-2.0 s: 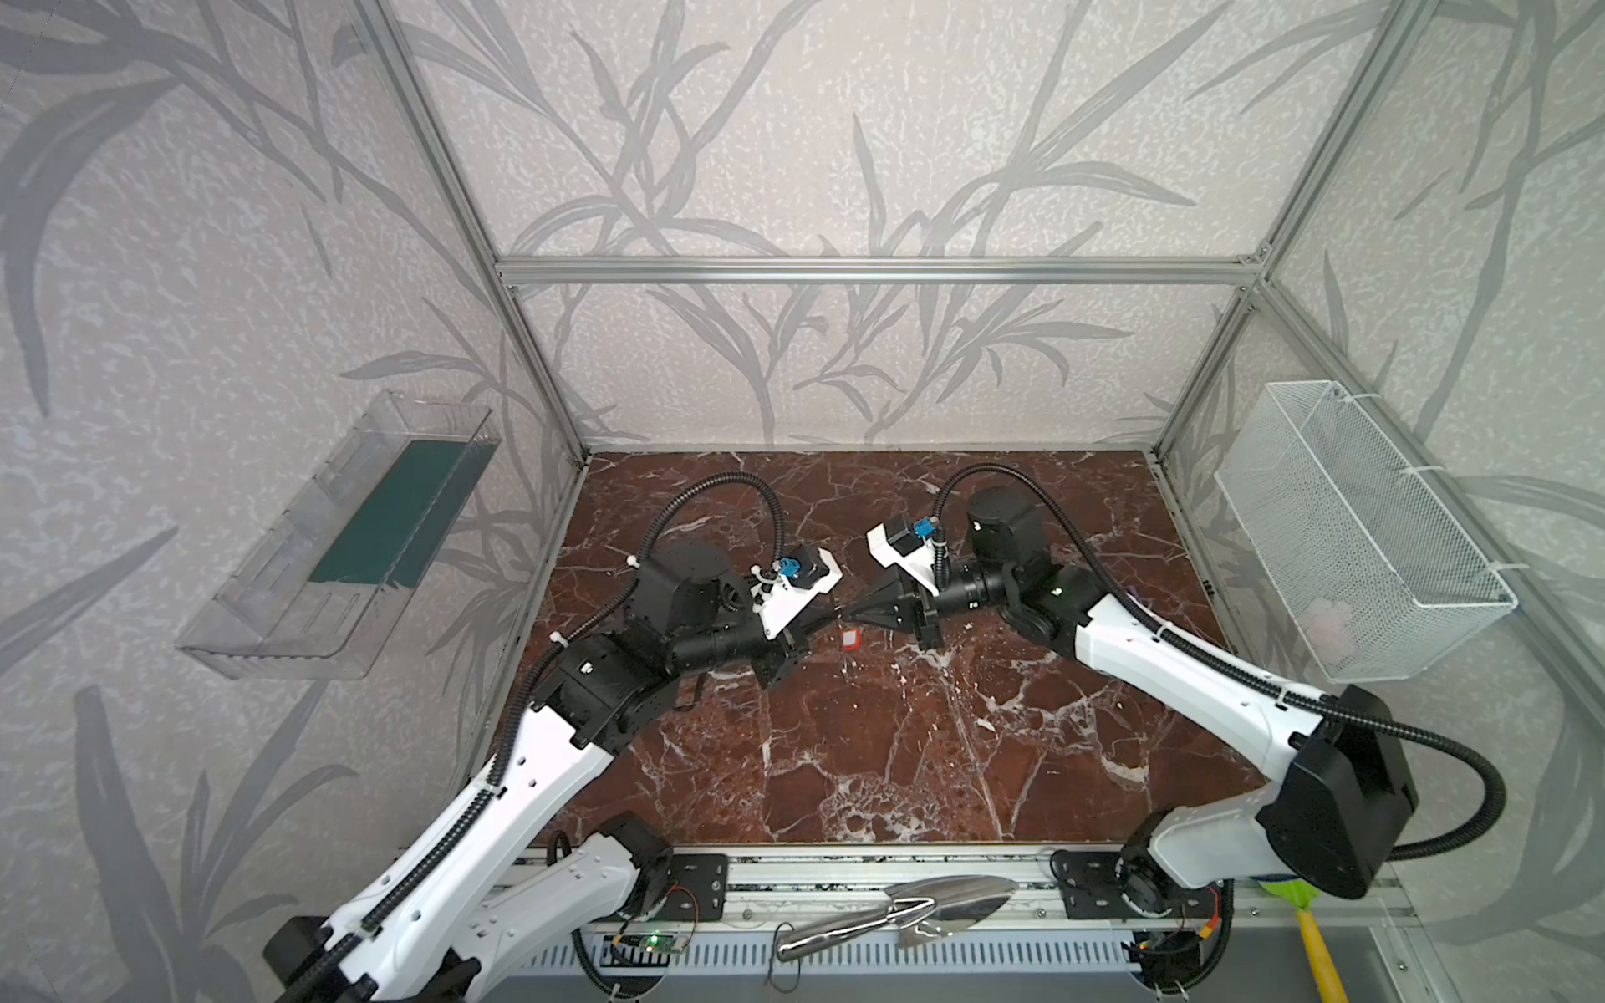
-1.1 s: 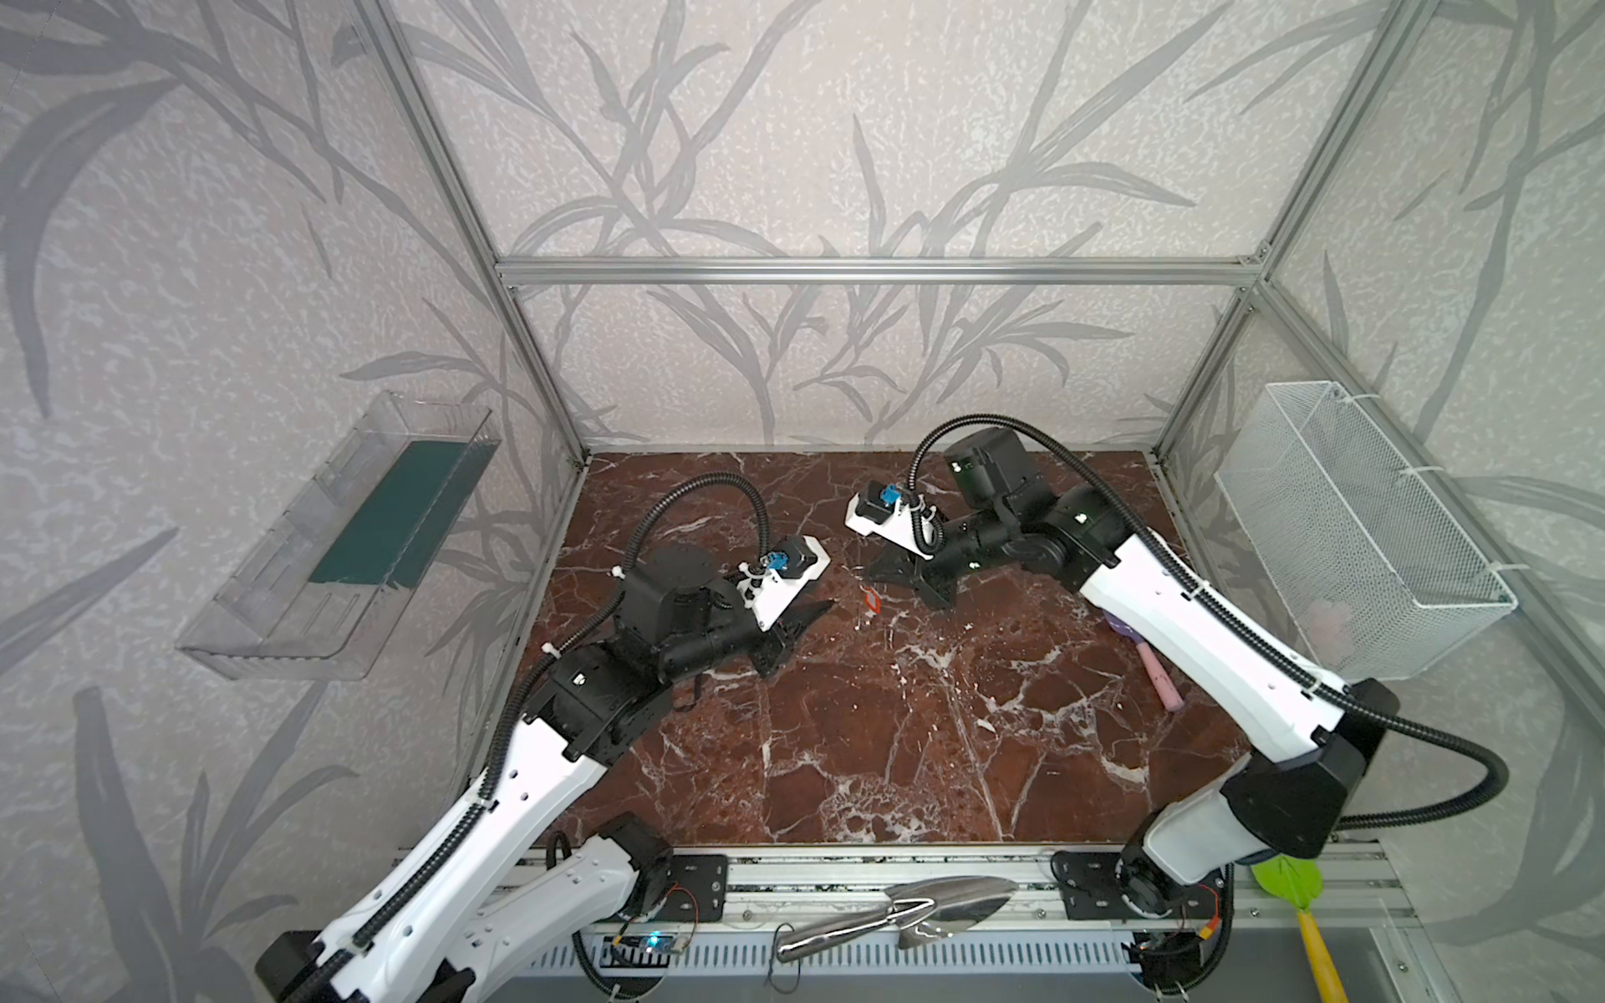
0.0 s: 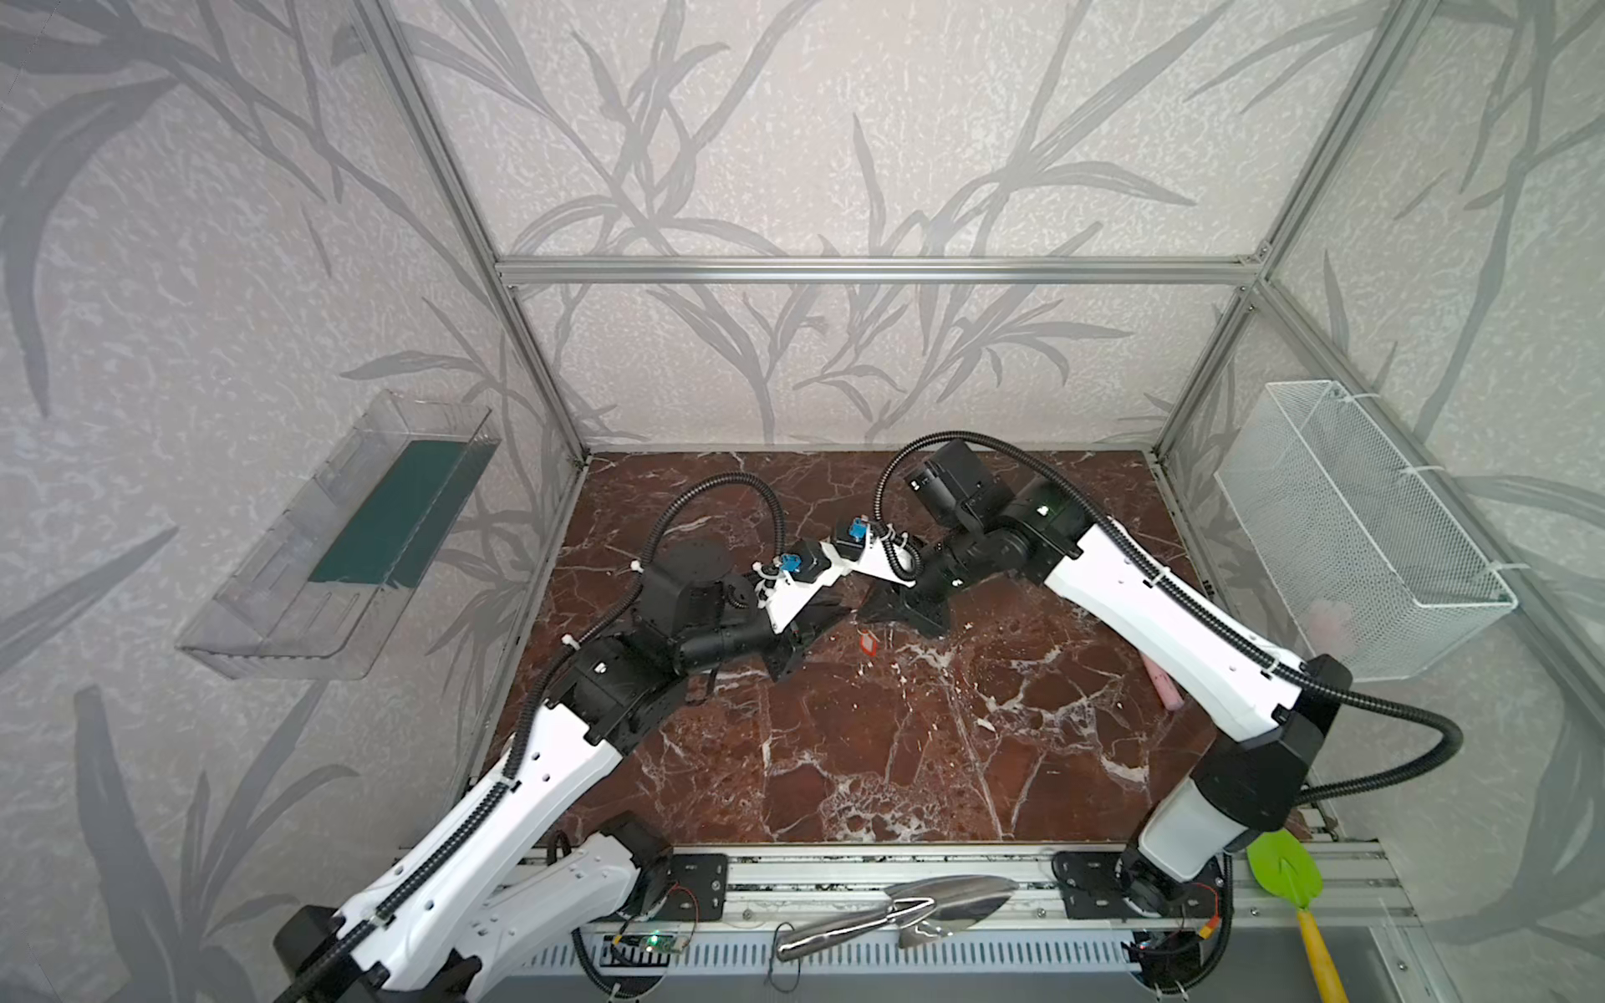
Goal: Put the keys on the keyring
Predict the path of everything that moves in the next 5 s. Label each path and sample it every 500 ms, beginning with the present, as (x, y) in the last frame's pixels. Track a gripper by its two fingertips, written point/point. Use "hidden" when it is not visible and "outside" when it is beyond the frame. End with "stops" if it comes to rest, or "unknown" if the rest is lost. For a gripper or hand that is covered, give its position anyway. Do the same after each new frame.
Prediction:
key with red head: (868, 637) (860, 633) (858, 631) (858, 629) (851, 627) (836, 621) stops
flat metal keyring plate: (848, 627) (846, 627) (846, 627) (848, 627) (843, 625) (839, 618) (835, 613) (828, 605) stops
right gripper: (860, 614)/(863, 619) (852, 613)/(855, 618) (851, 611)/(854, 616) (853, 609)/(855, 614) (853, 598)/(857, 614) (854, 587)/(854, 605) (843, 586)/(843, 599) (832, 592)/(832, 602) stops

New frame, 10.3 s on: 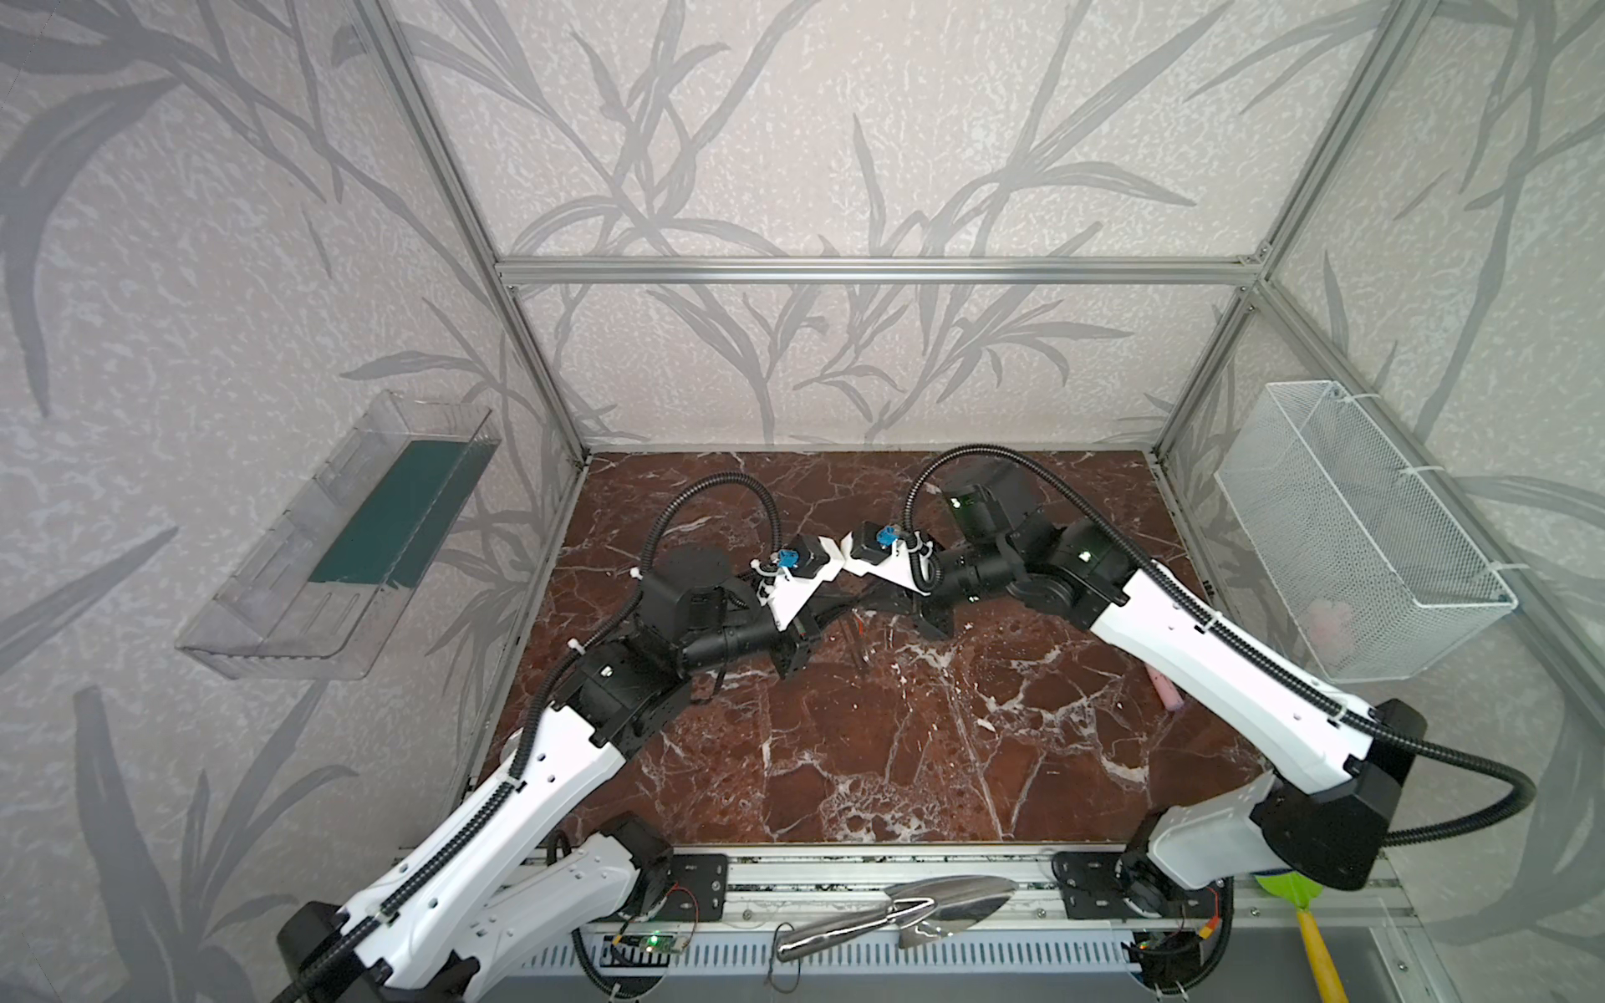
flat metal keyring plate: (850, 624) (843, 621) (837, 619) (833, 619) (825, 626) (817, 633) (827, 624) stops

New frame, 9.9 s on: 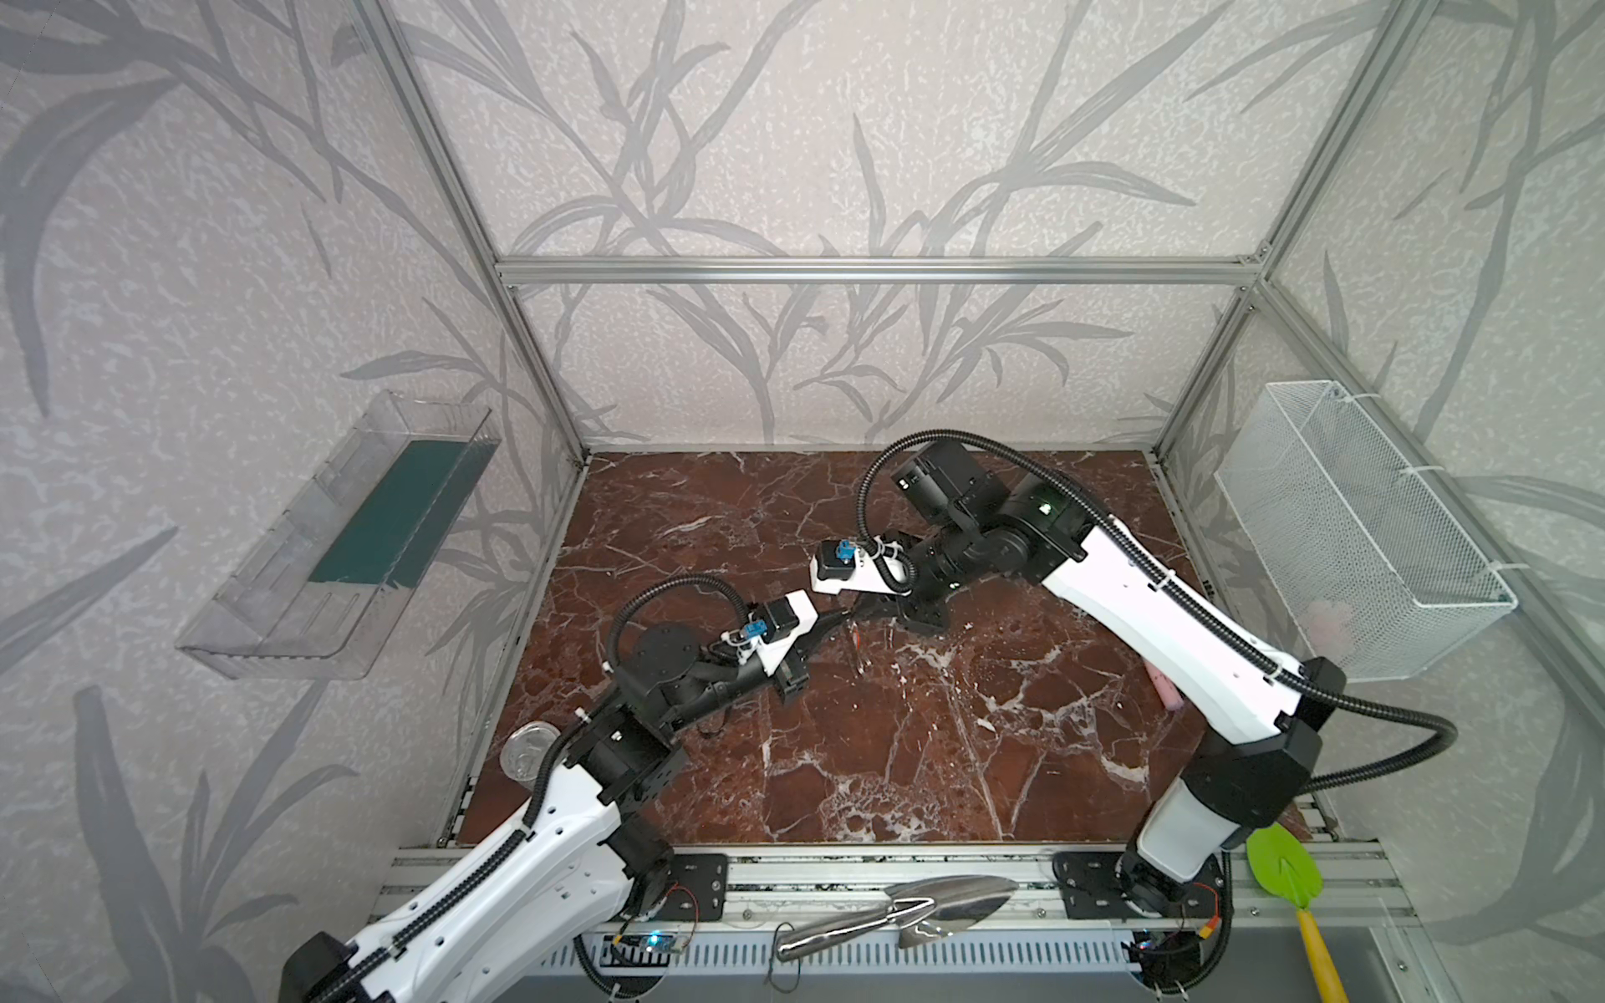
key with red head: (853, 632) (841, 626) (839, 624) (842, 624) (835, 619) (837, 615) (836, 618) (835, 614) (835, 604) (843, 607) (857, 578)
flat metal keyring plate: (845, 629) (839, 625) (833, 622) (828, 618) (818, 612) (815, 612) (817, 616) (815, 617) (843, 639) (840, 632) (844, 607)
left gripper: (850, 612)/(853, 617) (840, 604)/(843, 609) (836, 599)/(838, 604) (834, 596)/(836, 601) (835, 592)/(838, 597) (835, 592)/(838, 597) (831, 594)/(834, 599) (830, 594)/(833, 599) (825, 604)/(828, 609) (825, 609)/(830, 614) (804, 599)/(830, 619)
right gripper: (850, 607)/(855, 617) (852, 573)/(871, 607) (849, 575)/(863, 608) (845, 590)/(846, 612) (838, 602)/(835, 617) (838, 602)/(835, 619) (838, 606)/(835, 627) (835, 609)/(833, 627) (840, 604)/(838, 612) (848, 607)/(845, 614) (862, 578)/(860, 587)

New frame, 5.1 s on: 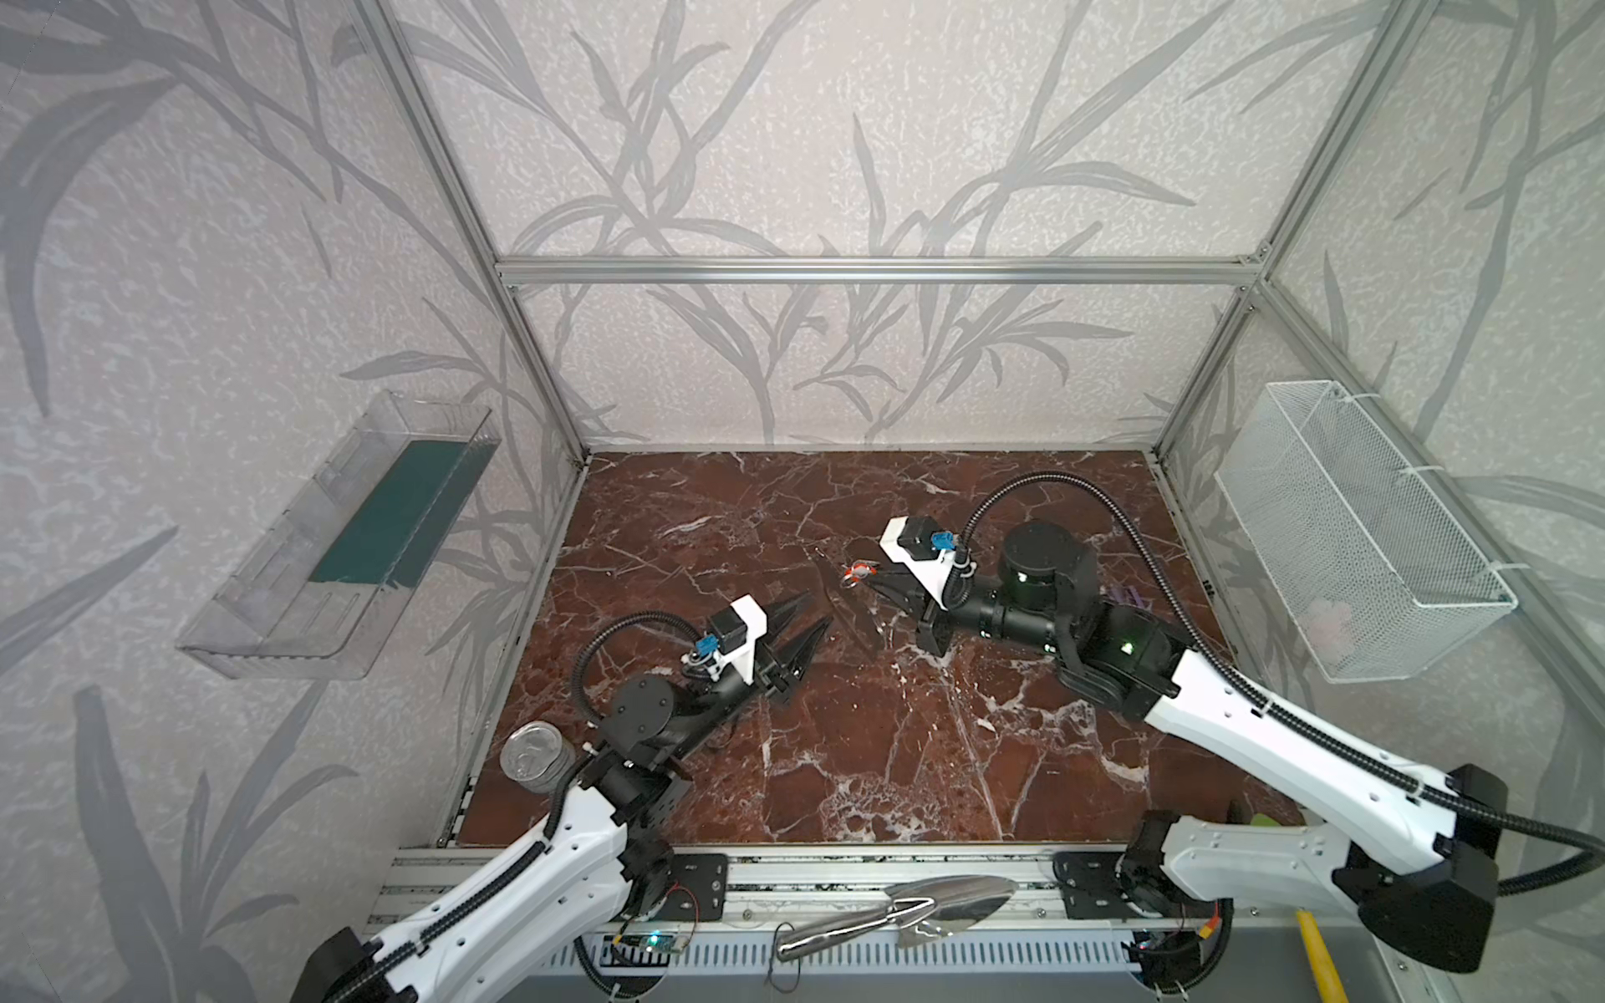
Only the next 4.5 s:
key with red head: (860, 572) (865, 539) (863, 484) (865, 474) (865, 474) (865, 479) (865, 487) (866, 495) stops
flat metal keyring plate: (845, 602) (848, 567) (848, 524) (853, 514) (848, 512) (825, 507) (821, 509) (821, 515) (833, 535) (838, 544)
left gripper: (800, 597)/(830, 619) (798, 597)/(850, 622) (838, 572)/(870, 602) (863, 542)/(890, 574) (843, 532)/(880, 552) (800, 539)/(843, 544) (780, 535)/(825, 541) (764, 531)/(808, 539) (779, 534)/(820, 549) (810, 544)/(829, 553)
right gripper: (865, 572)/(863, 582) (873, 539)/(870, 547) (870, 486)/(865, 494) (873, 476)/(868, 484) (873, 476)/(868, 484) (873, 481)/(865, 489) (873, 490)/(865, 497) (873, 498)/(865, 505) stops

